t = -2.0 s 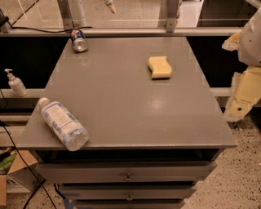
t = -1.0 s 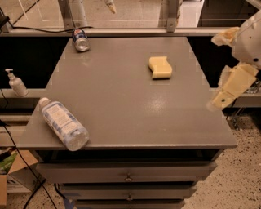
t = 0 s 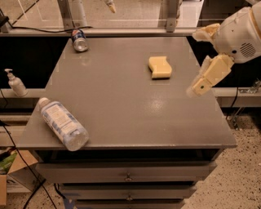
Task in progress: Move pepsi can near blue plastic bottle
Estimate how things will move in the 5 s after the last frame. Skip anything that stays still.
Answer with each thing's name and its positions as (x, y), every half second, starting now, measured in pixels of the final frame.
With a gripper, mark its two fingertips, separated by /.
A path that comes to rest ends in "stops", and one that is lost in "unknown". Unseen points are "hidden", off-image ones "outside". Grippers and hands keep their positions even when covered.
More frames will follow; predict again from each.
robot gripper with yellow fingers: (190, 93)/(194, 36) (172, 87)/(177, 33) (149, 80)/(158, 31) (133, 69)/(145, 26) (125, 62)/(139, 22) (115, 61)/(134, 24) (104, 60)/(128, 25) (99, 57)/(124, 26) (91, 54)/(117, 27) (81, 54)/(108, 28) (73, 53)/(101, 30)

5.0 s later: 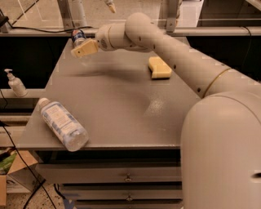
blue pepsi can: (80, 40) (80, 40) (80, 40) (80, 40) (80, 40) (79, 40) (79, 40) (80, 38) (78, 27) (76, 27) (77, 36)
robot gripper with yellow fingers: (73, 53)/(101, 30) (65, 51)/(95, 31) (62, 51)/(92, 32) (61, 52)/(93, 34) (58, 53)/(94, 37) (61, 49)/(93, 36) (69, 44)/(88, 38) (73, 43)/(88, 37) (74, 35)/(87, 28) (74, 36)/(87, 27) (77, 44)/(89, 34)

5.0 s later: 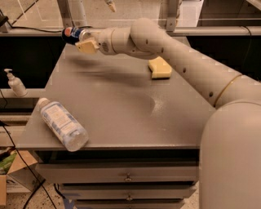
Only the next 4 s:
blue pepsi can: (77, 36) (80, 44) (78, 45) (81, 54) (82, 66) (84, 79) (86, 89) (88, 93) (93, 96)
robot gripper with yellow fingers: (77, 44)/(89, 34) (83, 52)/(93, 40) (81, 54)/(91, 42) (85, 63)/(93, 49) (88, 74)/(95, 60) (91, 86)/(98, 70) (94, 96)/(100, 80) (95, 103)/(102, 82) (98, 113)/(107, 79)

